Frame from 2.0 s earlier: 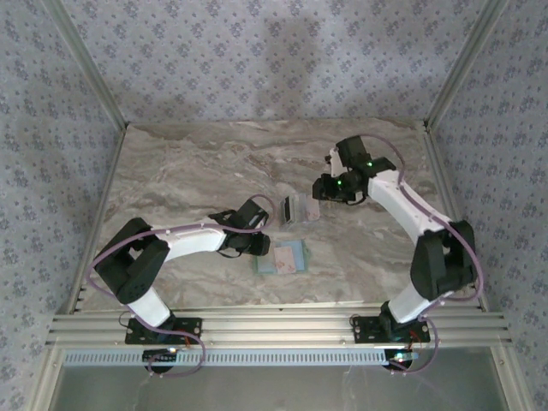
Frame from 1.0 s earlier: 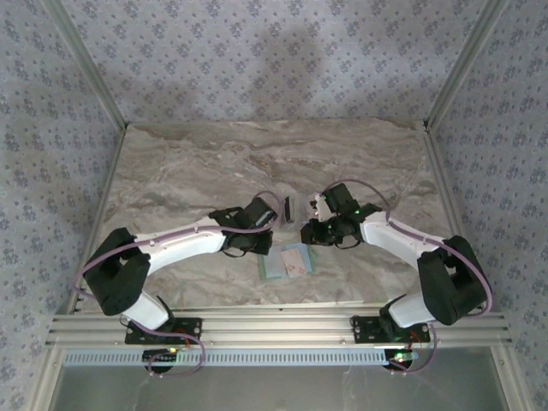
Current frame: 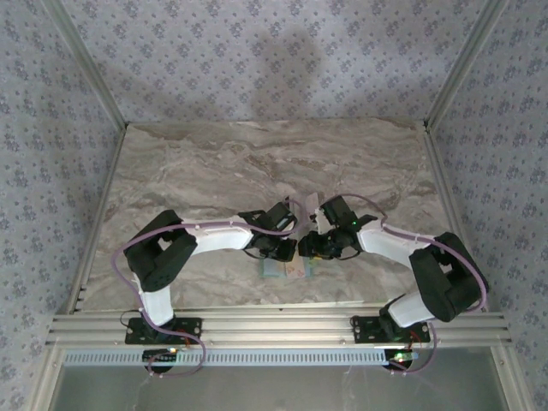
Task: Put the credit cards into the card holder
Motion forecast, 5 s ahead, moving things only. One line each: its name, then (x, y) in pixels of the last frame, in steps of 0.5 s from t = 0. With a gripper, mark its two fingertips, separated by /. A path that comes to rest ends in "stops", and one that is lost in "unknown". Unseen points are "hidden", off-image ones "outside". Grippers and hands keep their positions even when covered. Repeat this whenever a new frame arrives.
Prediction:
pink patterned credit card: (295, 265) (298, 263) (305, 261) (308, 260) (309, 259) (310, 255) (313, 246) (296, 251) (279, 257) (271, 260) (273, 259)
green card holder with blue sleeves: (287, 264) (287, 263) (287, 263) (288, 263) (287, 263) (281, 263) (270, 265) stops
robot's left gripper: (289, 257)/(290, 257) (292, 256)/(292, 256) (298, 254)/(298, 254) (300, 253)/(301, 253) (302, 253)/(303, 253) (297, 252)/(303, 253) (267, 251)/(279, 252) (243, 256)/(251, 256) stops
robot's right gripper: (299, 254)/(308, 255) (301, 257)/(311, 258) (303, 258)/(313, 259) (308, 258)/(318, 260) (312, 259)/(316, 259) (316, 254)/(316, 254) (318, 244)/(318, 244) (298, 249)/(298, 249) (282, 251)/(282, 251) stops

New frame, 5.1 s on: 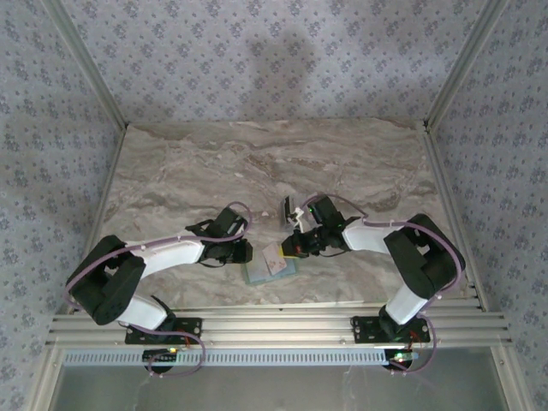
pink patterned credit card: (274, 259) (275, 262) (274, 263) (271, 261) (269, 261) (267, 262) (265, 264) stops
robot's left gripper: (244, 257)/(249, 257) (244, 257)/(249, 257) (244, 257)/(249, 257) (244, 257)/(251, 257) (244, 258)/(251, 258) (244, 257)/(254, 257) (242, 261)/(246, 261) (242, 262)/(243, 262) (240, 264)/(243, 264) (244, 277)/(244, 277) (247, 277)/(247, 277)
robot's right gripper: (280, 254)/(280, 254) (281, 256)/(282, 257) (278, 258)/(278, 259) (276, 255)/(277, 255) (274, 256)/(274, 257) (273, 259)/(273, 259) (271, 260)/(272, 260) (271, 261)/(271, 262) (270, 262)/(271, 262) stops

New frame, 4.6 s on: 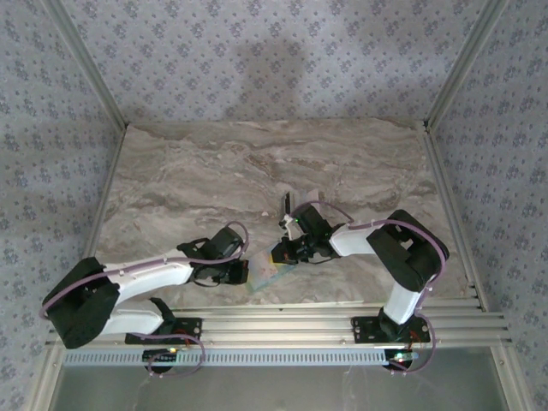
pink patterned credit card: (265, 265) (262, 265) (261, 265) (259, 265) (265, 264) (271, 261) (272, 258) (272, 258) (277, 251) (278, 248) (273, 253)
green card holder with blue sleeves: (267, 266) (267, 263) (267, 261) (267, 260) (275, 260) (281, 258) (282, 257) (282, 257) (283, 249) (282, 248) (275, 252)
robot's left gripper: (245, 277)/(245, 277) (247, 277)/(247, 277) (247, 277)/(247, 277) (247, 277)/(247, 277) (251, 272)/(251, 272) (258, 266)/(258, 266) (259, 266)/(259, 266) (258, 264)/(259, 265) (242, 256)/(253, 258) (249, 257)/(257, 258) (250, 258)/(255, 258)
robot's right gripper: (270, 261)/(271, 261) (266, 261)/(266, 261) (263, 261)/(263, 261) (259, 262)/(260, 262) (258, 265)/(267, 263) (271, 257)/(281, 255) (292, 242)/(310, 237) (309, 241)/(315, 241) (311, 233)/(311, 233) (303, 233)/(303, 233) (277, 233)/(277, 233)

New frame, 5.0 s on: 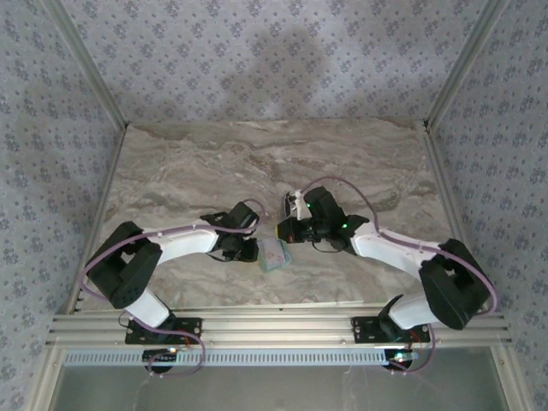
robot's left gripper: (250, 258)/(255, 258) (251, 258)/(254, 258) (250, 257)/(256, 256) (250, 256)/(256, 255) (251, 255)/(256, 255) (260, 247)/(263, 247) (261, 248)/(264, 247) (261, 249)/(264, 248) (248, 251)/(255, 249) (232, 240)/(242, 237) (260, 227)/(266, 226)
robot's right gripper: (276, 233)/(277, 233) (256, 240)/(257, 240) (257, 233)/(267, 234) (292, 223)/(308, 225) (301, 242)/(317, 247) (296, 240)/(300, 241) (283, 241)/(285, 242) (271, 245)/(273, 245) (261, 243)/(275, 245) (255, 241)/(273, 244) (277, 223)/(289, 226)

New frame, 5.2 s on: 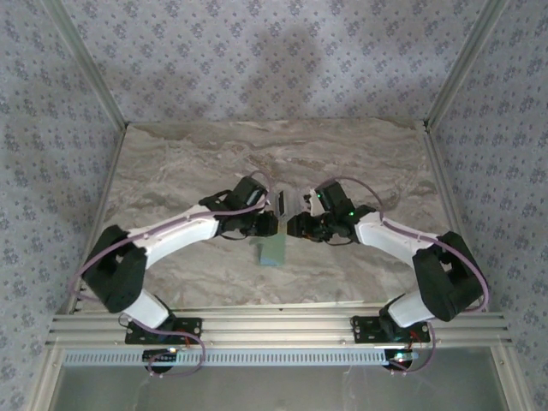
green card holder with blue sleeves: (272, 250) (269, 252) (265, 254) (262, 251) (268, 251) (309, 254) (320, 256) (302, 259) (295, 259) stops
robot's left gripper: (272, 228)/(275, 228) (262, 246)/(264, 246) (257, 246)/(259, 246) (254, 245)/(255, 245) (254, 243)/(255, 243) (231, 250)/(241, 248) (223, 252)/(234, 250) (214, 250)/(227, 246) (251, 242)/(269, 244) (269, 248)/(286, 255) (268, 248)/(285, 256)
robot's right gripper: (287, 232)/(296, 234) (280, 244)/(295, 247) (266, 242)/(275, 244) (261, 236)/(268, 239) (264, 237)/(264, 237) (304, 234)/(305, 234) (322, 238)/(323, 238) (269, 249)/(286, 243) (309, 245)/(325, 244) (312, 245)/(318, 245) (312, 248)/(318, 247)

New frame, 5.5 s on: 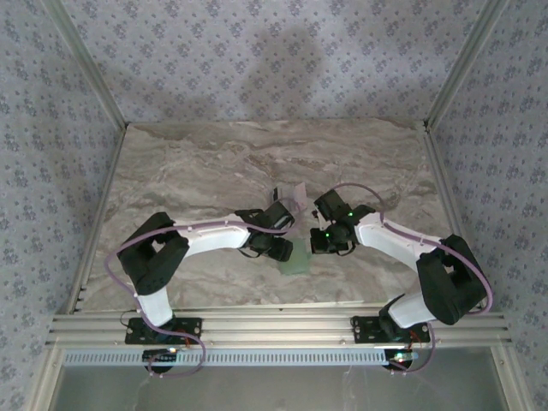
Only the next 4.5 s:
robot's right gripper: (315, 249)/(316, 249) (306, 247)/(307, 247) (297, 249)/(298, 249) (294, 249)/(295, 249) (294, 250)/(295, 250) (295, 251)/(295, 251) (294, 253)/(294, 253) (292, 256)/(293, 256) stops

